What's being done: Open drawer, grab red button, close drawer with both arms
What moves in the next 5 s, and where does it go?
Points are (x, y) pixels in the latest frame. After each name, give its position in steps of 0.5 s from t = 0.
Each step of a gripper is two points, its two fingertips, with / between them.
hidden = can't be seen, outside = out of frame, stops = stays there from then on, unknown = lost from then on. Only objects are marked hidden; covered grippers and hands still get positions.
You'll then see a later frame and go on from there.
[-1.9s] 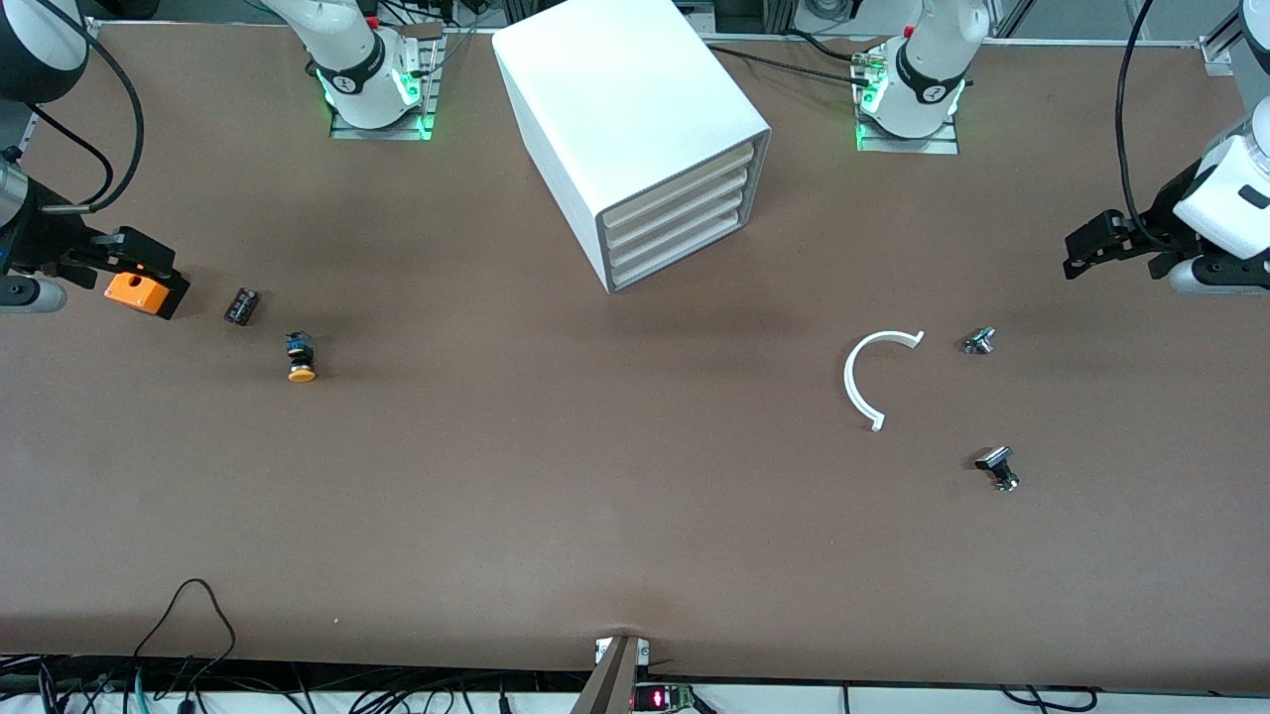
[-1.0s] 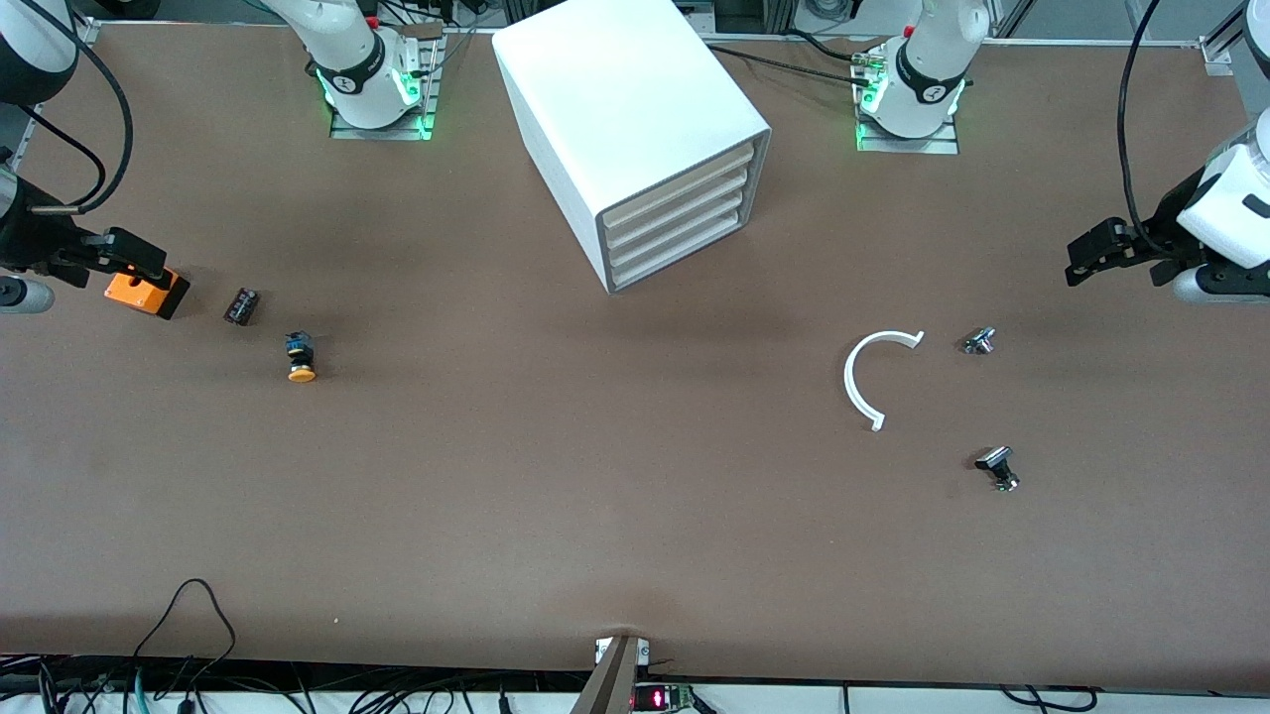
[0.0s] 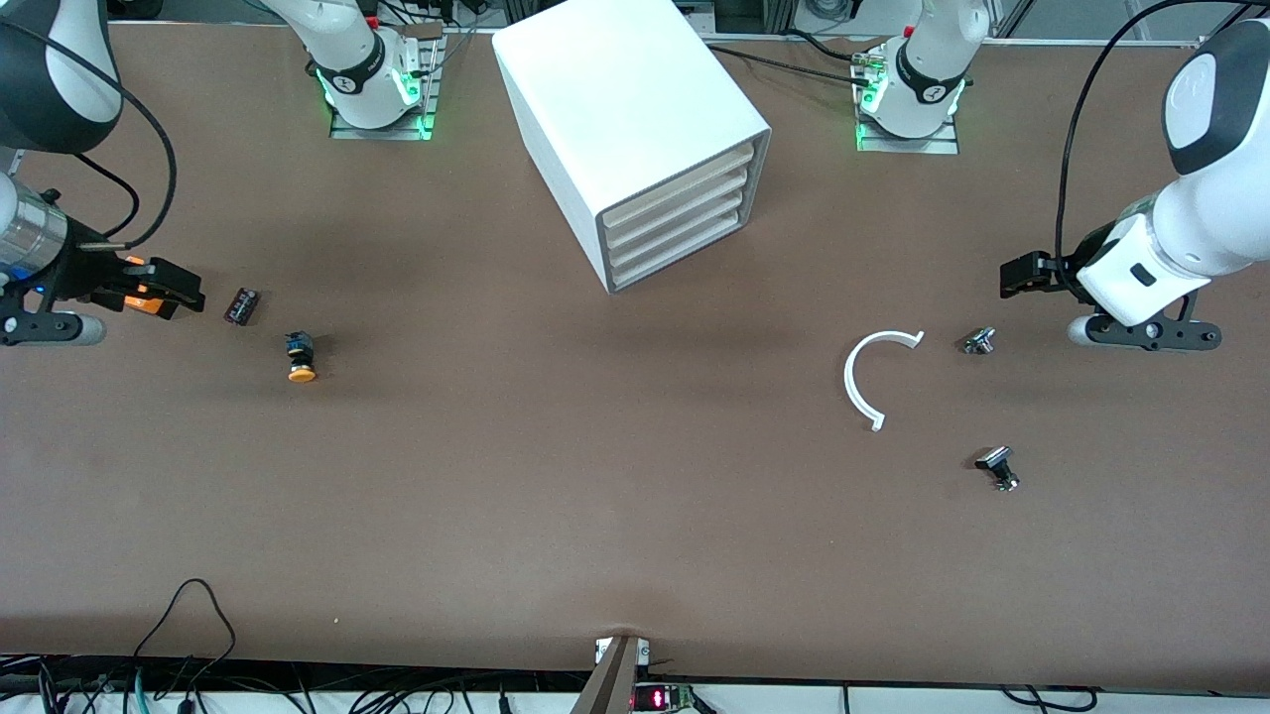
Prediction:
white drawer: (651, 155) (651, 155) (651, 155) (651, 155) (651, 155) (651, 155) (651, 155) (679, 201) (707, 248) stops
robot's left gripper: (1004, 290)/(1076, 295) (993, 281)/(1063, 285) (892, 280)/(939, 283) (794, 234)/(829, 246) (748, 200)/(772, 218) (724, 183)/(740, 200) (708, 185)/(715, 193) (733, 229)/(737, 233) (772, 283)/(775, 287) (786, 309)/(806, 325) (933, 353)/(971, 381)
robot's right gripper: (123, 304)/(197, 305) (154, 317)/(226, 314) (171, 319)/(242, 314) (213, 324)/(282, 315) (264, 337)/(332, 323) (338, 348)/(403, 325) (401, 359)/(463, 330) (475, 365)/(532, 328) (541, 354)/(586, 303) (615, 336)/(632, 274) (668, 306)/(664, 248)

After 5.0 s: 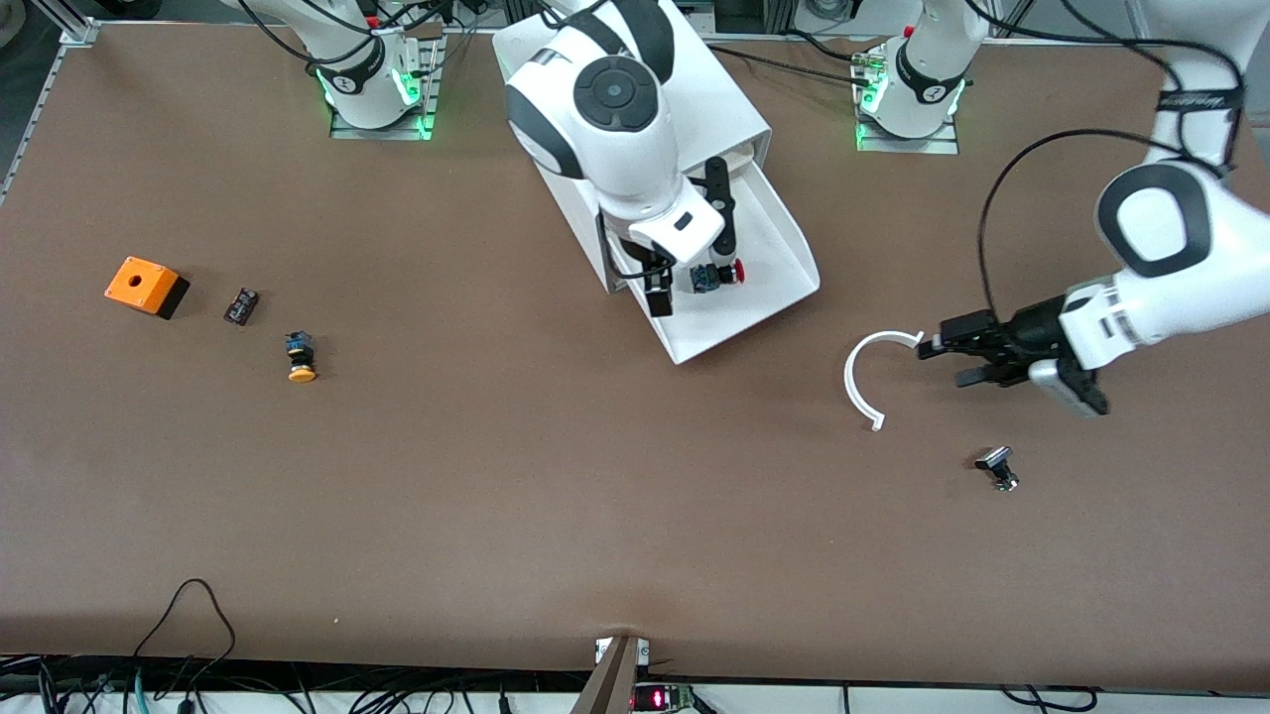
red push button: (716, 276) (716, 276) (716, 276) (716, 276) (721, 282) (717, 289) (685, 313) (574, 373) (513, 370) (453, 377) (387, 382)
robot's left gripper: (921, 355)/(957, 381) (1052, 302)/(1115, 332) (1069, 268)/(1151, 275) (1078, 266)/(1159, 268) (1087, 270)/(1165, 270) (1087, 269)/(1167, 271) (1090, 273)/(1170, 275) (1075, 278)/(1155, 282) (1031, 302)/(1103, 307) (905, 333)/(968, 326) (812, 353)/(863, 333)
robot's right gripper: (663, 309)/(659, 251) (694, 304)/(686, 250) (699, 317)/(690, 265) (706, 315)/(697, 265) (708, 308)/(703, 286) (708, 314)/(704, 291) (670, 328)/(676, 304) (540, 386)/(557, 365) (478, 369)/(500, 355) (429, 361)/(454, 357) (374, 370)/(399, 369)

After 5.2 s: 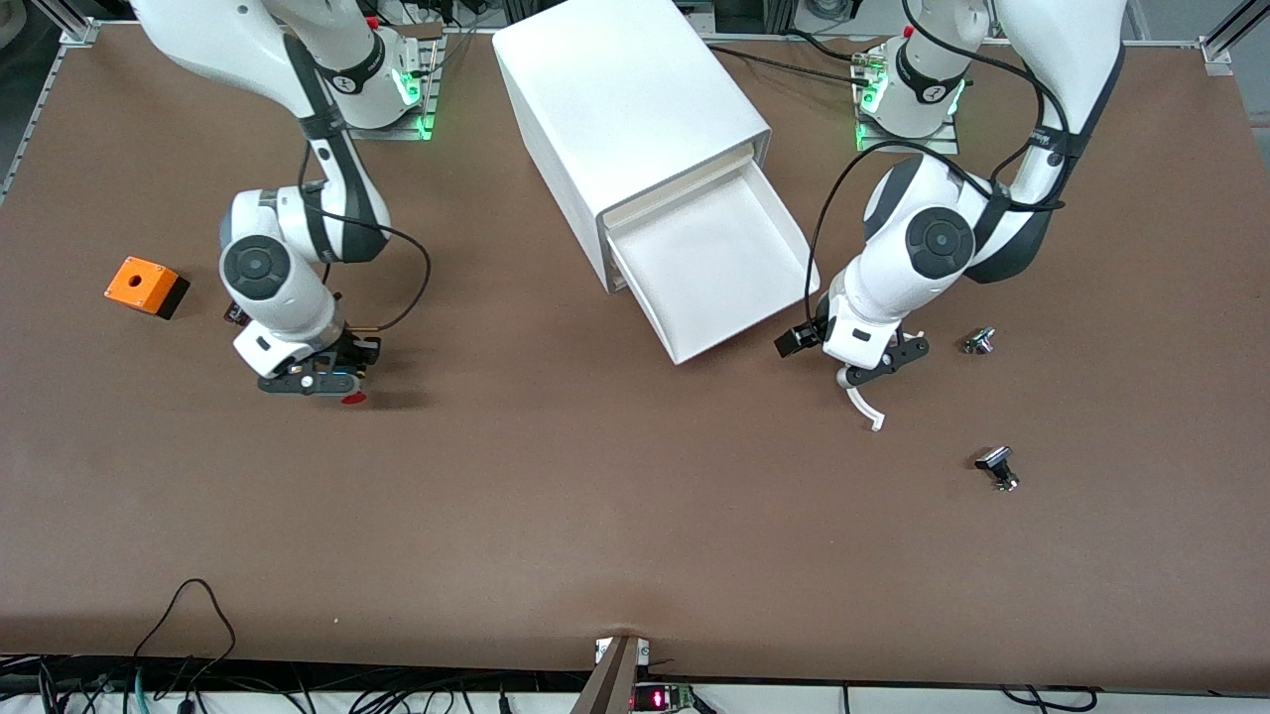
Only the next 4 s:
white drawer: (710, 256) (695, 231) (677, 200) (652, 158) stops
robot's left gripper: (786, 350)/(834, 329) (751, 318)/(798, 297) (707, 264)/(752, 245) (679, 225)/(725, 209) (688, 241)/(733, 223) (818, 347)/(858, 322) (996, 311)/(1055, 302) (1069, 258)/(1147, 248) (1061, 258)/(1137, 249)
robot's right gripper: (337, 366)/(361, 366) (344, 343)/(367, 344) (325, 345)/(377, 349) (311, 345)/(368, 350) (276, 329)/(341, 336) (182, 334)/(253, 348) (116, 320)/(183, 334) (108, 315)/(184, 320) (117, 317)/(193, 319)

